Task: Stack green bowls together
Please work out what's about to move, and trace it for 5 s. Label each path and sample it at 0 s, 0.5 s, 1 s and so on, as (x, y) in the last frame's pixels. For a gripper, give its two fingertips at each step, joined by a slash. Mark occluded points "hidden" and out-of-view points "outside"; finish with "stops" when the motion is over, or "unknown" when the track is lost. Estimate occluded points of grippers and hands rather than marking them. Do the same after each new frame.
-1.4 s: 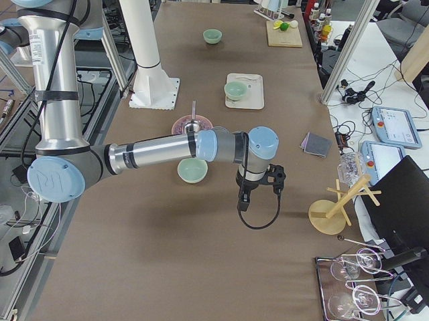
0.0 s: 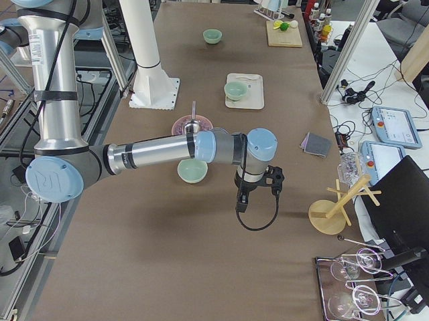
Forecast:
robot's left gripper: outside outside outside outside outside outside outside outside/(241, 1) (240, 10)/(240, 15) (227, 17)/(226, 22) (219, 21)/(218, 26)
robot's right gripper: (241, 186)/(239, 208) (241, 186)/(239, 208) (241, 185)/(239, 207) (242, 184)/(240, 207) (242, 183)/(240, 205) (242, 182)/(240, 204) (242, 181)/(240, 203) (243, 180)/(241, 202) (243, 178)/(241, 200) (242, 175)/(240, 198) (242, 172)/(240, 194)

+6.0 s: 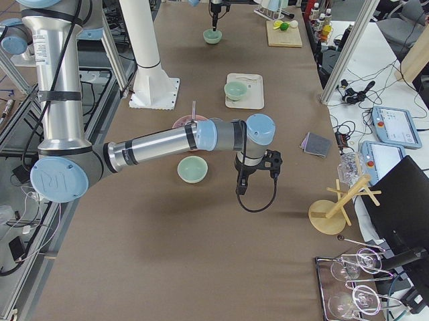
green bowl: (212, 36) (212, 36) (212, 37) (212, 36) (212, 33) (217, 32) (224, 31) (232, 30) stops
robot's left gripper: (213, 29)/(213, 31) (212, 30)/(211, 32) (211, 31)/(211, 32) (211, 31)/(211, 32) (211, 30)/(211, 30) (217, 27)/(217, 27) (226, 25)/(226, 25) (229, 25)/(229, 25) stops
robot's right gripper: (241, 170)/(239, 191) (241, 170)/(239, 191) (240, 169)/(238, 191) (240, 169)/(238, 191) (240, 169)/(239, 190) (236, 162)/(236, 181) (219, 161)/(219, 179) (204, 163)/(203, 180) (196, 167)/(195, 184) (193, 173)/(193, 185) (193, 179)/(193, 180)

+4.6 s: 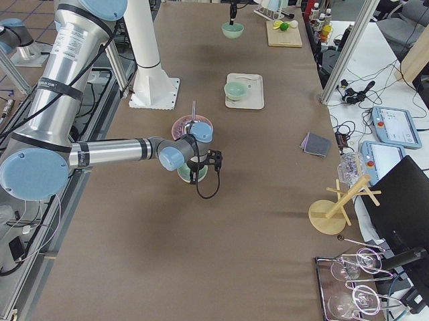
green bowl: (233, 30) (233, 30) (233, 34) (233, 41) (233, 49) (234, 61) (234, 74) (235, 83) (235, 84) stops
green bowl: (192, 170) (192, 168) (197, 166) (204, 164) (211, 161) (213, 160) (215, 158) stops
robot's left gripper: (230, 25)/(230, 25) (230, 25)/(230, 25) (230, 25)/(230, 25) (232, 27)/(232, 27) (229, 43)/(229, 44) (232, 59)/(232, 60) (232, 69)/(232, 70) (231, 76)/(231, 76) (230, 78)/(231, 78) stops
robot's right gripper: (193, 174)/(193, 184) (192, 179)/(192, 180) (193, 178)/(193, 179) (199, 174)/(199, 175) (209, 171)/(209, 172) (214, 169)/(213, 170) stops

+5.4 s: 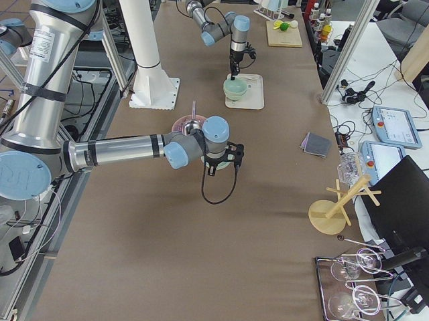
green bowl: (216, 157) (216, 157) (216, 157) (216, 157) (216, 156) (216, 153) (221, 135) (232, 95) (235, 82) (235, 76) (235, 73)
robot's left gripper: (232, 80)/(232, 80) (232, 80)/(232, 80) (232, 80)/(232, 80) (232, 80)/(232, 81) (233, 82)/(233, 82) (233, 79)/(234, 82) (235, 63)/(238, 70) (239, 44)/(240, 51) (241, 30)/(240, 37) stops
robot's right gripper: (214, 167)/(214, 168) (214, 167)/(214, 168) (214, 167)/(214, 168) (214, 167)/(214, 168) (214, 167)/(214, 168) (214, 166)/(214, 167) (218, 148)/(218, 149) (232, 103)/(232, 104) (232, 84)/(232, 84) (234, 80)/(233, 80) (234, 78)/(233, 78)

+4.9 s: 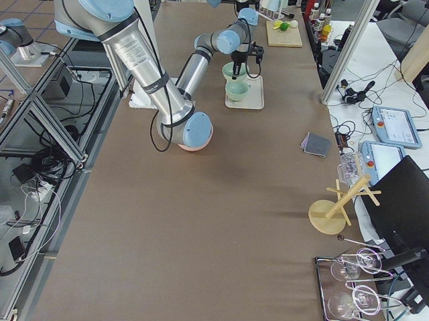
green bowl: (235, 72) (237, 73) (238, 76) (237, 80) (237, 81) (237, 82) (238, 84) stops
robot's right gripper: (233, 78)/(233, 79) (238, 78)/(238, 79) (236, 83)/(236, 83) (236, 86)/(236, 87) (236, 88)/(236, 88) (236, 89)/(236, 90) stops

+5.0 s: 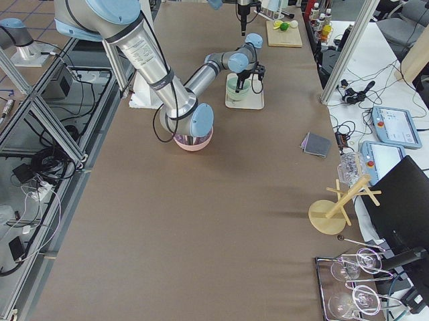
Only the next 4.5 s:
robot's left gripper: (242, 29)/(242, 36) (242, 29)/(242, 36) (242, 29)/(242, 36) (242, 29)/(242, 36) (243, 27)/(243, 34) (246, 21)/(247, 28) (243, 15)/(245, 21) (241, 3)/(241, 8) outside outside
robot's right gripper: (237, 92)/(237, 92) (237, 92)/(237, 92) (237, 92)/(236, 93) (239, 85)/(239, 92) (252, 83)/(250, 96) (264, 115)/(264, 130) (260, 165)/(263, 185) (241, 194)/(240, 217) (237, 197)/(237, 219) (234, 198)/(234, 220)

